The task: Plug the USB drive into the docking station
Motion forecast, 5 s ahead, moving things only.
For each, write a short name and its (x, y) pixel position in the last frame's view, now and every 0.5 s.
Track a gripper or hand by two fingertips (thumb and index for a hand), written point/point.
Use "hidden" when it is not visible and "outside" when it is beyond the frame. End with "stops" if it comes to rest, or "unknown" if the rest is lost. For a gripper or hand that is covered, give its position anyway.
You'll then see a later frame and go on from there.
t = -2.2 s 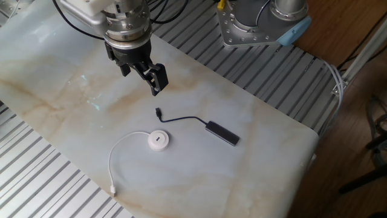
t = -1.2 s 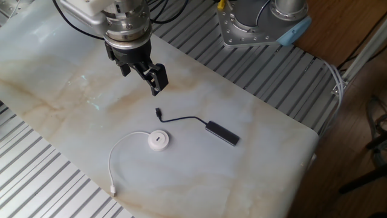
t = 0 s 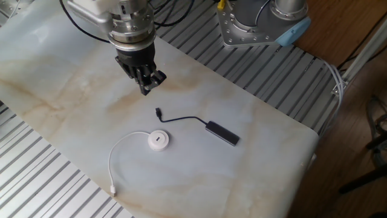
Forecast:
black USB hub with cable: (207, 127) (207, 127) (205, 117) (196, 89) (193, 89) (188, 92) (181, 97) (176, 101) (173, 104) (171, 108) (170, 112)
human hand: outside outside (222, 133)/(216, 121) (201, 105)/(199, 93) (197, 112)/(196, 95) (196, 114)/(193, 99) (195, 117)/(189, 104) (194, 120)/(187, 107) stops
gripper: (147, 92)/(146, 91) (159, 93)/(159, 93) (164, 99)/(164, 99) (161, 104)/(161, 104) (158, 101)/(157, 101) (165, 91)/(165, 91) (164, 87)/(163, 87) (158, 69)/(157, 69) (157, 71)/(157, 71) (157, 61)/(156, 61) (150, 68)/(149, 68)

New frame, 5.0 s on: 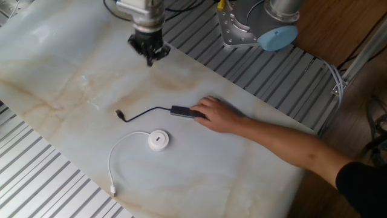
black USB hub with cable: (170, 112) (170, 114) (171, 116) (182, 111) (191, 106) (198, 102) (199, 106) (191, 108) (183, 98) (191, 95) (196, 86)
human hand: (195, 119)/(190, 108) (195, 116)/(191, 108) (199, 108)/(192, 105) (204, 94)/(202, 104) (203, 97)/(203, 109) (203, 101)/(202, 113) (205, 99)/(204, 110) (207, 93)/(206, 98) (209, 85)/(208, 78) (212, 79)/(215, 70) (217, 68)/(220, 59)
gripper: (153, 64)/(153, 64) (140, 87)/(139, 87) (139, 105)/(138, 105) (145, 101)/(145, 101) (146, 103)/(146, 103) (149, 103)/(147, 102) (153, 97)/(150, 95) (159, 95)/(156, 94) (162, 95)/(156, 92) (163, 93)/(154, 89) (161, 94)/(151, 90)

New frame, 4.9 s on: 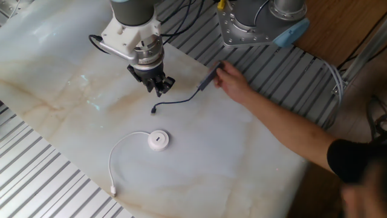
black USB hub with cable: (196, 88) (198, 78) (199, 69) (195, 68) (195, 69) (194, 69) (193, 69) (193, 78) (193, 95) (192, 99) (191, 96)
human hand: (218, 70)/(221, 62) (217, 59)/(217, 47) (215, 47)/(213, 34) (212, 45)/(209, 32) (212, 45)/(208, 32) (211, 45)/(207, 32) (211, 45)/(207, 33) (211, 60)/(212, 50) (213, 89)/(215, 81) (215, 111)/(213, 103) (214, 133)/(210, 127)
gripper: (161, 94)/(151, 90) (159, 97)/(149, 92) (163, 103)/(153, 98) (165, 108)/(156, 102) (164, 110)/(157, 104) (165, 111)/(158, 106) (160, 109)/(160, 109) (158, 109)/(158, 108) (154, 111)/(153, 111) (150, 112)/(149, 112) (151, 104)/(151, 104)

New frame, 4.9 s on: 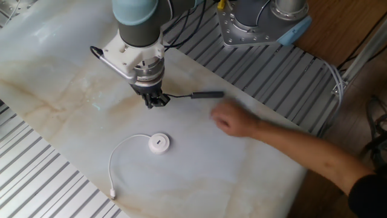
black USB hub with cable: (191, 96) (190, 96) (191, 99) (191, 104) (191, 109) (191, 111) stops
human hand: (216, 123)/(211, 116) (206, 176)/(205, 170) (198, 188)/(199, 181) stops
gripper: (151, 105)/(151, 105) (151, 107)/(151, 106) (155, 117)/(155, 117) (156, 128)/(156, 128) (159, 133)/(158, 133) (159, 137)/(159, 137) (158, 139)/(158, 139) stops

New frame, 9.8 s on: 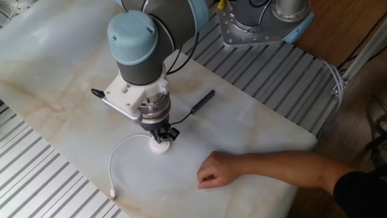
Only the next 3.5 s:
gripper: (160, 139)/(160, 139) (160, 140)/(160, 140) (159, 141)/(159, 141) (158, 143)/(158, 143) (167, 144)/(155, 137) (166, 137)/(153, 130) (159, 111)/(157, 110) (143, 86)/(143, 86)

